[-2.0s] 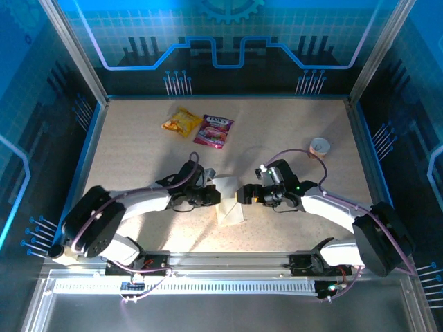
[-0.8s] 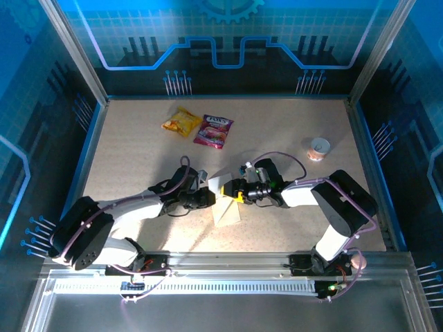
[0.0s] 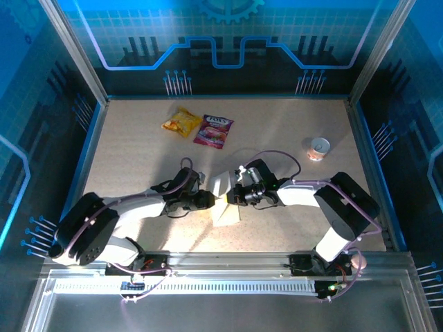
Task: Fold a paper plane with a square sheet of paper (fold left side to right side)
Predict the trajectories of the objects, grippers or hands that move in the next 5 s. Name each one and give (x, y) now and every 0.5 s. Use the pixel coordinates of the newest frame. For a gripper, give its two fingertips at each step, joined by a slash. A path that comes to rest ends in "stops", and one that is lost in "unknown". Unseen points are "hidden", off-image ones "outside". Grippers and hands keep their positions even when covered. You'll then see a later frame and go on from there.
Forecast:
white sheet of paper: (224, 200) (237, 166) (243, 160) (231, 163) (233, 168) (212, 185) (201, 197) (207, 199) (213, 201) (218, 201) (223, 201)
robot's left gripper: (206, 203)/(213, 202) (194, 180)/(207, 178) (211, 175)/(215, 177) (221, 173)/(222, 175) (221, 174)/(222, 175) (214, 178)/(214, 179) (201, 192)/(202, 192) (204, 196)/(205, 196) (221, 204)/(221, 204) (230, 203)/(241, 205) (216, 194)/(229, 193)
robot's right gripper: (226, 200)/(226, 201) (242, 173)/(242, 173) (246, 167)/(246, 167) (236, 171)/(236, 171) (238, 174)/(241, 171) (252, 178)/(273, 177) (274, 186)/(300, 186) (287, 185)/(314, 188) (286, 189)/(312, 192) (281, 190)/(306, 192) (259, 191)/(276, 195)

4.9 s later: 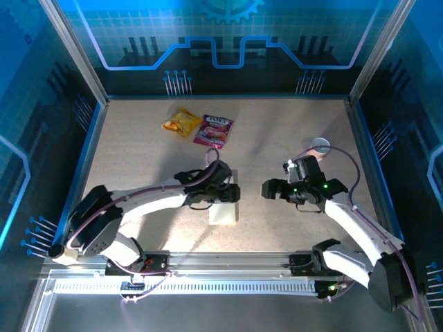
robot's left gripper: (222, 195)/(236, 195) (196, 203)/(210, 199) (198, 207)/(211, 203) (205, 210)/(215, 206) (209, 209)/(217, 206) (210, 208)/(216, 206) (212, 205)/(217, 203) (215, 206)/(215, 206) stops
robot's right gripper: (263, 191)/(283, 194) (235, 200)/(244, 202) (230, 201)/(233, 202) (233, 204)/(235, 204) (233, 204)/(235, 204) (233, 204)/(235, 204) (233, 204)/(235, 204) (234, 202)/(238, 202) (234, 224)/(245, 215) (224, 239)/(236, 222) (217, 226)/(224, 216)

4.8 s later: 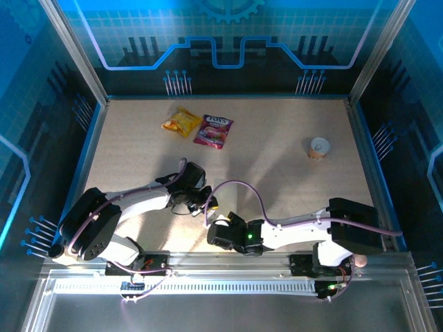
robot's left gripper: (216, 208)/(217, 207) (216, 208)/(217, 208) (207, 199)/(213, 195) (216, 193)/(217, 193) (227, 196)/(227, 196) (228, 196)/(229, 196) (228, 196)/(229, 196) (228, 196)/(229, 196) (228, 196)/(229, 196) (228, 196)/(229, 195) (224, 183)/(226, 183)
robot's right gripper: (218, 233)/(228, 219) (219, 221)/(219, 220) (224, 223)/(225, 223) (221, 222)/(221, 222) (221, 222)/(221, 222) (233, 216)/(233, 216) (237, 213)/(237, 213) stops

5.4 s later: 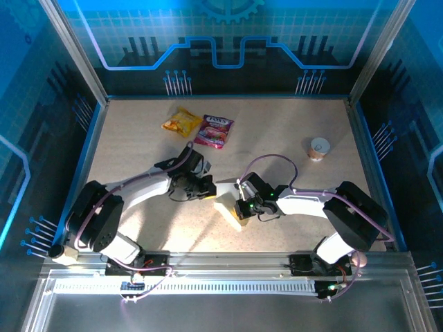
robot's left gripper: (215, 195)/(216, 195) (226, 203)/(226, 203) (229, 206)/(229, 206) (226, 211)/(227, 211) stops
robot's right gripper: (238, 211)/(238, 211) (238, 211)/(238, 211) (238, 211)/(238, 211) (238, 211)/(238, 211) (238, 211)/(238, 211) (238, 209)/(239, 209) (245, 206)/(247, 206) (234, 222)/(234, 222) (233, 224)/(233, 224) stops

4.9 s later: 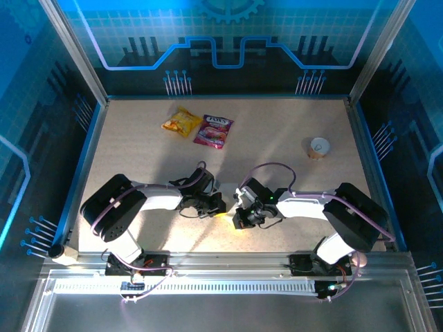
robot's left gripper: (225, 213)/(225, 213) (225, 213)/(225, 213) (225, 213)/(226, 213) (225, 213)/(226, 213) (223, 207)/(224, 207) (228, 220)/(228, 219) (232, 218)/(232, 218) (231, 219)/(231, 219) (223, 211)/(224, 211) (207, 200)/(208, 200) (221, 211)/(221, 210)
robot's right gripper: (235, 226)/(236, 226) (241, 234)/(241, 234) (238, 224)/(239, 224) stops

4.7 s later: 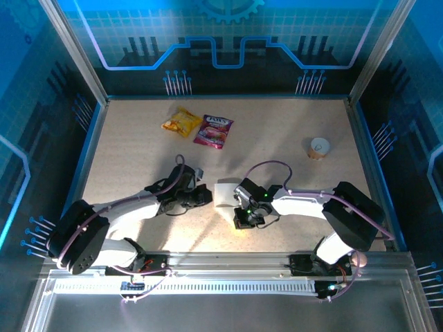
robot's left gripper: (212, 198)/(212, 198) (224, 211)/(224, 210) (224, 211)/(224, 211) (224, 211)/(225, 211) (224, 211)/(224, 210) (224, 211)/(224, 211) (223, 210)/(226, 210) (206, 200)/(216, 196) (201, 204)/(212, 199) (210, 198)/(218, 194) (220, 191)/(220, 191)
robot's right gripper: (239, 227)/(239, 227) (239, 227)/(239, 227) (239, 226)/(239, 226) (229, 219)/(229, 219) (229, 221)/(229, 221) (231, 223)/(232, 223) (237, 221)/(237, 221) (236, 207)/(243, 206) (238, 206)/(238, 206) (241, 203)/(241, 203) (242, 204)/(246, 203)

